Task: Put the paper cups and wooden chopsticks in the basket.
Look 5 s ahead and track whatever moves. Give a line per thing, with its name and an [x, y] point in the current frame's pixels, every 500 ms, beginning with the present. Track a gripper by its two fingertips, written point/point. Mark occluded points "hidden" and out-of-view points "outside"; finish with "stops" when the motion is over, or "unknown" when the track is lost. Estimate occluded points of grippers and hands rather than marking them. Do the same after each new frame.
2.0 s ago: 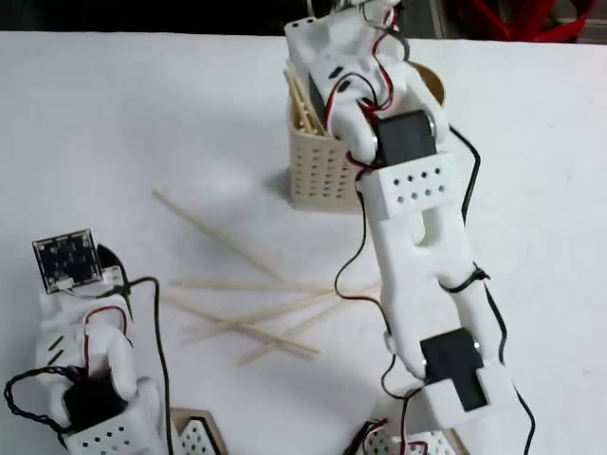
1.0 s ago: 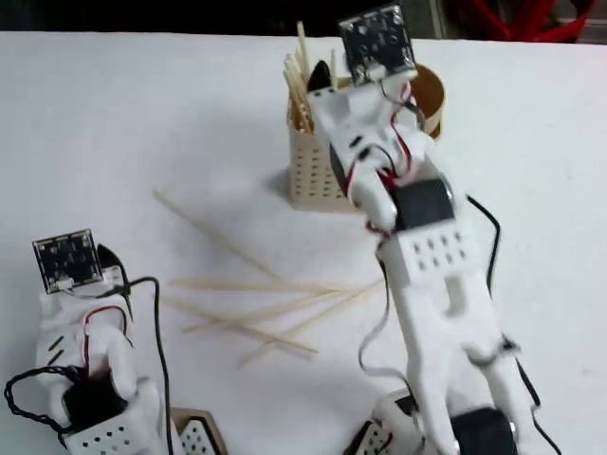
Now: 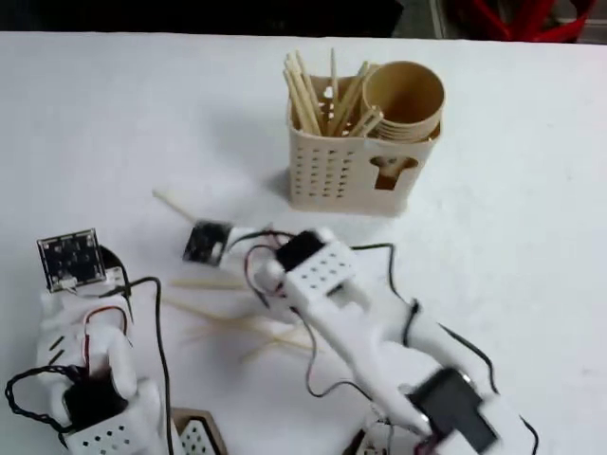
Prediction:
wooden chopstick: [261, 286] [261, 286] [261, 285] [268, 271] hidden hidden [296, 65] [323, 71] [315, 87] [312, 91] [312, 91]
wooden chopstick: [265, 314] [265, 312] [265, 300] [268, 277] hidden hidden [298, 66] [326, 72] hidden [329, 138] [329, 138]
wooden chopstick: [218, 236] [218, 236] [218, 236] [208, 242] stops
left gripper: [92, 246]/[100, 246] [92, 246]/[100, 246] [92, 246]/[100, 246] [92, 246]/[100, 246] [92, 246]/[100, 246] [92, 246]/[100, 246] [92, 246]/[100, 245] [92, 246]/[100, 245] [92, 246]/[100, 245] [96, 231]/[116, 231] [156, 249]/[183, 261]
right gripper: [241, 288]/[252, 264] [239, 313]/[246, 283] [238, 299]/[242, 282] [240, 272]/[243, 264] [246, 225]/[250, 218] [257, 160]/[264, 154] [286, 61]/[298, 57] [310, 41]/[325, 39] [316, 69]/[342, 63] [364, 129]/[385, 126] [423, 147]/[437, 147]

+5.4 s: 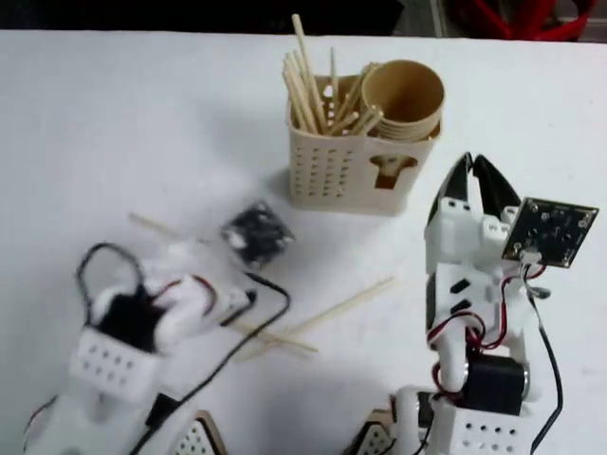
wooden chopstick: [239, 325] [239, 325] [239, 324] [239, 323] [239, 322] hidden hidden hidden [346, 99] [342, 111] [328, 126]
wooden chopstick: [316, 320] [316, 320] [315, 316] [314, 311] [311, 287] [301, 184] [291, 82] [330, 65] [362, 73] [357, 92] [339, 120]
left gripper: [214, 271]/[247, 294] [245, 307]/[273, 341] [259, 308]/[279, 333] [273, 308]/[285, 324] [284, 289]/[290, 297] [284, 187]/[290, 193] [283, 86]/[289, 90] [328, 62]/[335, 65] [357, 59]/[374, 66] [314, 70]/[351, 81] [226, 97]/[275, 104]

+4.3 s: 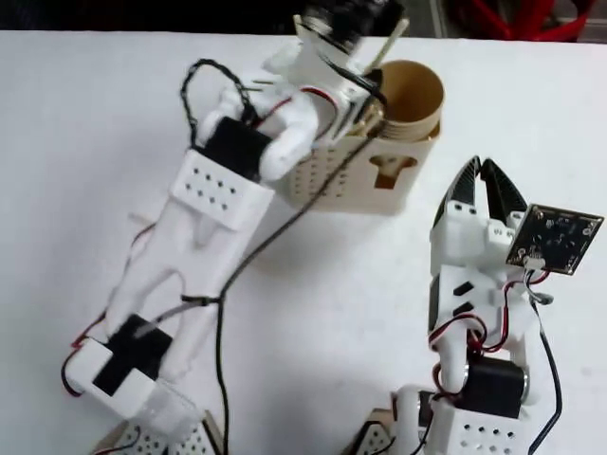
wooden chopstick: [347, 104] [334, 120] [328, 126] stops
wooden chopstick: [364, 81] [346, 109] [339, 120] stops
wooden chopstick: [205, 244] [205, 244] [205, 244] [205, 244] [205, 244] [205, 244] hidden [181, 239] [189, 207] [214, 165] hidden
left gripper: [349, 59]/[381, 71] [261, 86]/[305, 95] [158, 134]/[212, 140] [142, 193]/[195, 200] [152, 222]/[205, 230] [157, 235]/[212, 242] [178, 226]/[205, 229] [178, 201]/[189, 202] [193, 155]/[200, 156] [226, 101]/[233, 104] [292, 69]/[300, 72]
right gripper: [476, 155]/[487, 158] [476, 156]/[487, 159] [476, 156]/[487, 159] [476, 156]/[487, 159] [463, 157]/[473, 158] stops

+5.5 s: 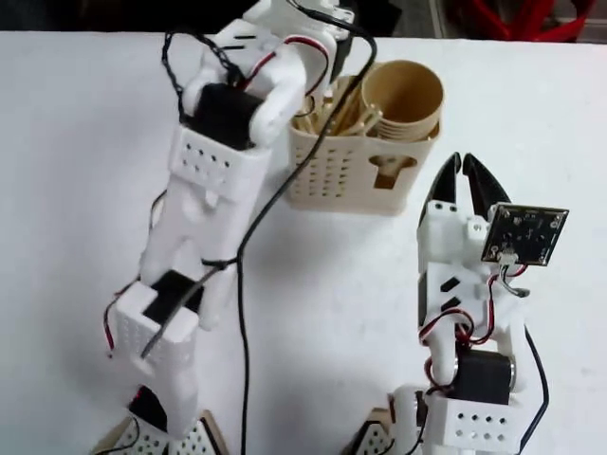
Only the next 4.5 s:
wooden chopstick: [311, 107] [309, 116] [307, 121] stops
left gripper: [328, 66]/[336, 69] [317, 56]/[350, 68] [271, 43]/[288, 46] [181, 40]/[192, 41] [129, 124]/[141, 127] [110, 187]/[120, 188] [133, 228]/[140, 228] [150, 254]/[158, 255] [165, 279]/[172, 280] [167, 294]/[175, 295]
right gripper: [457, 152]/[468, 153] [457, 152]/[468, 153] [457, 152]/[468, 153] [457, 152]/[468, 153] [432, 155]/[442, 155] [400, 162]/[410, 161] [388, 177]/[398, 176] [380, 209]/[390, 208] [372, 241]/[383, 240] [371, 272]/[381, 271]

